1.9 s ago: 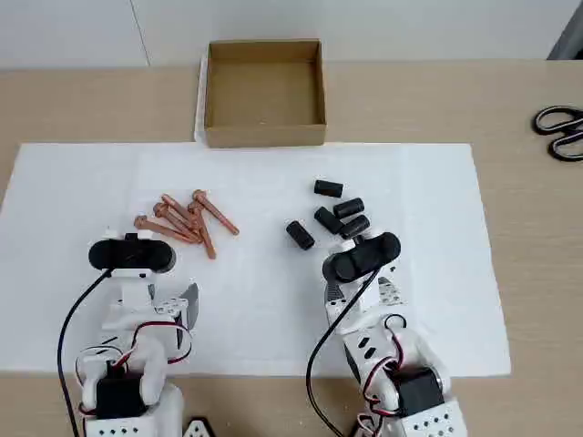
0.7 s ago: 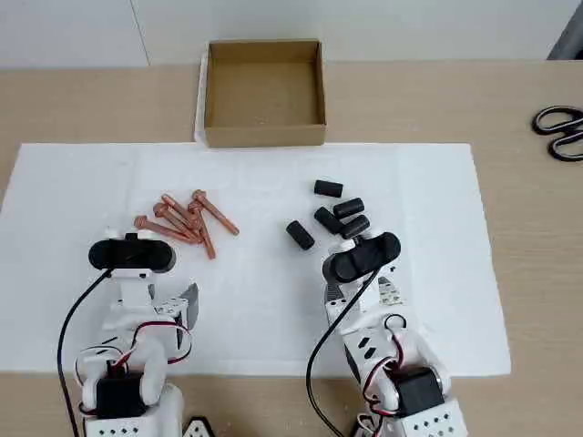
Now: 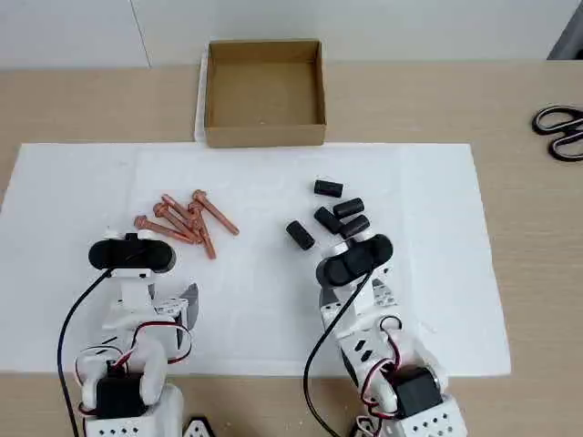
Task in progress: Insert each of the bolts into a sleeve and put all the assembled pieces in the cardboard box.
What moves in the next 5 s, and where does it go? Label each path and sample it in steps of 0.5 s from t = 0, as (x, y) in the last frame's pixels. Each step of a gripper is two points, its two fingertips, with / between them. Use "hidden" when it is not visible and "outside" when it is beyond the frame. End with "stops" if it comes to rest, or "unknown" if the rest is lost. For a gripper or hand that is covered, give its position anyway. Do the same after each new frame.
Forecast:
black sleeve: (300, 235) (300, 235) (300, 235) (300, 235) (300, 235) (300, 235) (300, 235) (300, 235) (300, 237) (302, 236) (302, 222)
left gripper: (189, 287)/(196, 284) (159, 262)/(166, 258) (150, 252)/(157, 248) (141, 241)/(149, 238) (136, 235)/(144, 232) (138, 237)/(146, 234) (140, 240)/(148, 239) (143, 244)/(150, 242) (143, 244)/(150, 242) (143, 244)/(150, 242) (144, 247)/(153, 246)
right gripper: (324, 276)/(332, 272) (354, 281)/(392, 267) (372, 238)/(407, 227) (390, 194)/(423, 188) (382, 193)/(413, 188) (354, 223)/(384, 217) (314, 217)/(345, 212) (287, 239)/(316, 228) (288, 244)/(311, 232) (291, 239)/(311, 230) (292, 227)/(311, 217)

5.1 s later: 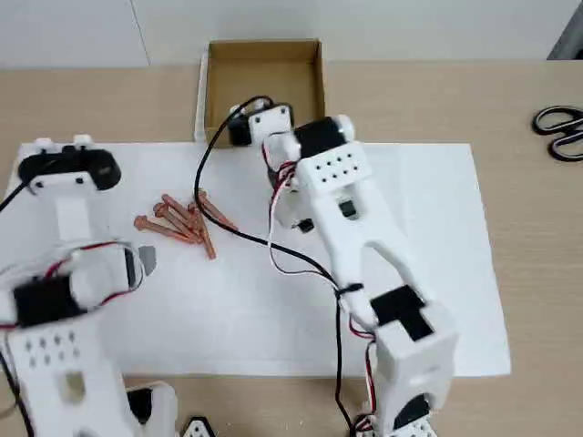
black sleeve: (302, 219) (321, 215) (321, 215) (321, 215) (321, 215) (321, 215) hidden hidden hidden hidden (304, 263)
copper-coloured bolt: (163, 229) (163, 229) (163, 229) (162, 232) (158, 236) (152, 236) (147, 222) (150, 213) (156, 205) (161, 196) (196, 205)
copper-coloured bolt: (177, 223) (177, 223) (177, 223) (178, 224) (177, 226) (175, 228) (164, 239) hidden hidden hidden hidden
left gripper: (144, 248)/(154, 247) (117, 213)/(145, 196) (129, 241)/(166, 223) (134, 242)/(164, 226) (140, 233)/(154, 224) (140, 229)/(152, 222) (140, 210)/(152, 207) (144, 203)/(157, 200) (148, 198)/(164, 195) (153, 193)/(170, 190) (190, 203)/(207, 200)
right gripper: (292, 224)/(312, 215) (311, 216)/(330, 208) (311, 216)/(330, 208) (311, 216)/(330, 208) (311, 216)/(330, 208) (310, 211)/(329, 203) (306, 189)/(326, 182) (305, 203)/(325, 195) (306, 227)/(325, 218) (306, 250)/(324, 240) (296, 265)/(315, 255)

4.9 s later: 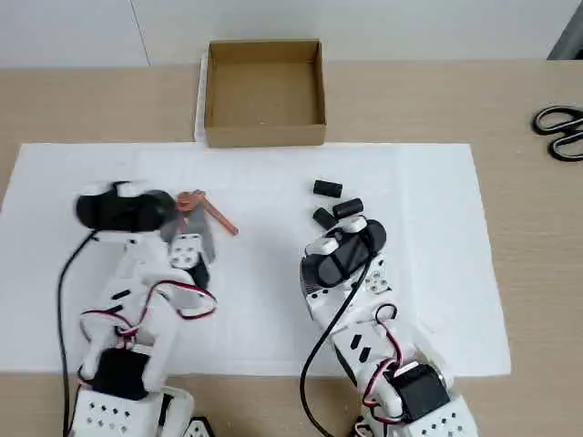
black sleeve: (310, 261) (282, 270) (282, 270) (283, 272) (283, 274) (284, 277) (285, 278) hidden hidden hidden hidden
copper-coloured bolt: (185, 206) (240, 202) (254, 221) (269, 227) (272, 233) (273, 239) (274, 243) (274, 248) (274, 254) (273, 258) (278, 266)
left gripper: (179, 206)/(195, 203) (234, 192)/(253, 190) (238, 203)/(257, 199) (252, 205)/(272, 202) (256, 210)/(276, 208) (257, 216)/(277, 215) (258, 221)/(278, 219) (258, 228)/(277, 227) (258, 236)/(277, 236) (256, 242)/(276, 243) (263, 253)/(281, 256)
right gripper: (302, 262)/(321, 253) (271, 276)/(291, 264) (271, 276)/(290, 264) (272, 278)/(291, 266) (272, 280)/(291, 268) (273, 282)/(293, 271) (274, 284)/(293, 272) (274, 287)/(293, 276) stops

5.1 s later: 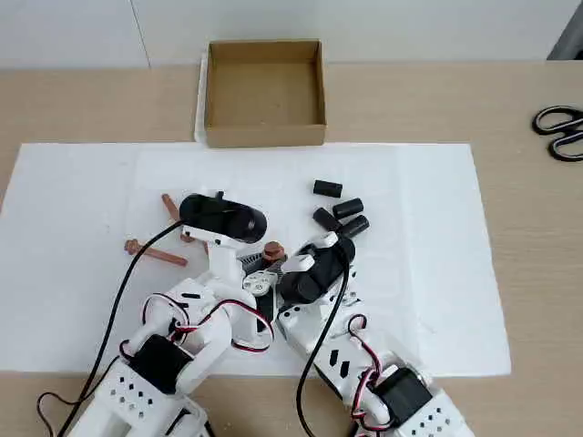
black sleeve: hidden hidden (312, 262) hidden (338, 109) hidden hidden hidden hidden hidden (315, 106)
copper-coloured bolt: (280, 268) (284, 276) (312, 258) hidden (335, 104) hidden hidden hidden hidden hidden (314, 103)
left gripper: (264, 255)/(282, 259) (267, 258)/(284, 274) (217, 249)/(255, 248) (176, 249)/(213, 242) (176, 249)/(212, 241) (176, 249)/(212, 241) (176, 249)/(212, 241) (175, 248)/(210, 241) (171, 246)/(197, 239) (167, 244)/(184, 238) (164, 242)/(173, 237)
right gripper: (275, 291)/(294, 280) (278, 284)/(297, 272) (309, 258)/(329, 250) (336, 212)/(355, 204) (323, 108)/(343, 101) (302, 76)/(321, 69) (299, 75)/(327, 68) (301, 76)/(336, 69) (323, 86)/(357, 78) (344, 95)/(378, 87) (360, 121)/(392, 114)

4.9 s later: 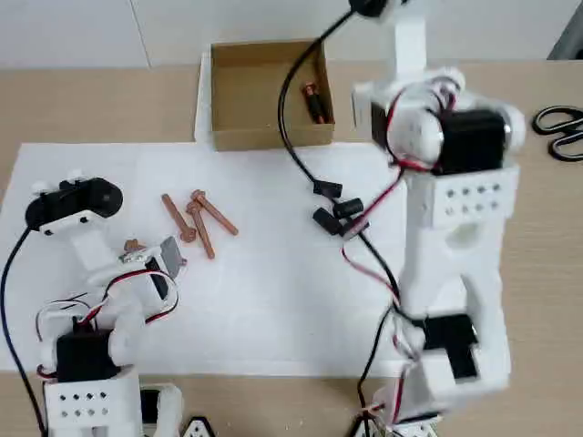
black sleeve: (328, 220) (328, 220) hidden hidden hidden (327, 224) (325, 223) (335, 218) (362, 239) (369, 262) (369, 271)
right gripper: (362, 102)/(394, 95) (353, 198)/(385, 190) (326, 227)/(358, 217) (309, 234)/(340, 221) (313, 230)/(341, 220) (316, 230)/(339, 220) (315, 229)/(334, 219) (325, 222)/(345, 214) (352, 242)/(372, 235) (359, 265)/(379, 258) (359, 274)/(379, 267)

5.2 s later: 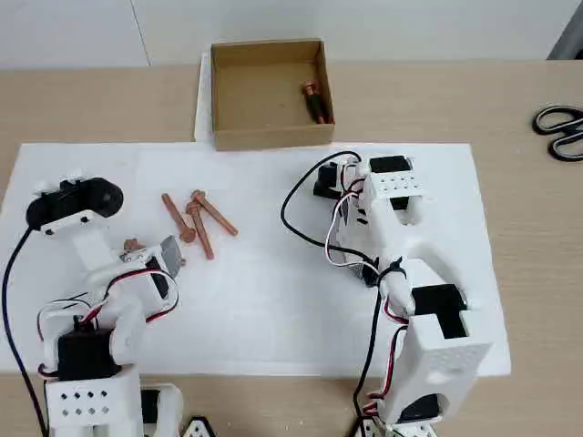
black sleeve: (369, 273) (371, 273) (384, 267) (393, 248) stops
left gripper: (164, 241)/(173, 236) (164, 241)/(173, 236) (165, 249)/(174, 244) (157, 220)/(179, 208) (159, 251)/(186, 244) (125, 259)/(142, 242) (128, 261)/(142, 245) (134, 267)/(146, 254) (128, 253)/(139, 239) (139, 246)/(153, 229) (146, 244)/(158, 230)
right gripper: (359, 276)/(379, 269) (361, 276)/(381, 269) (374, 268)/(394, 263) (383, 249)/(403, 244) stops

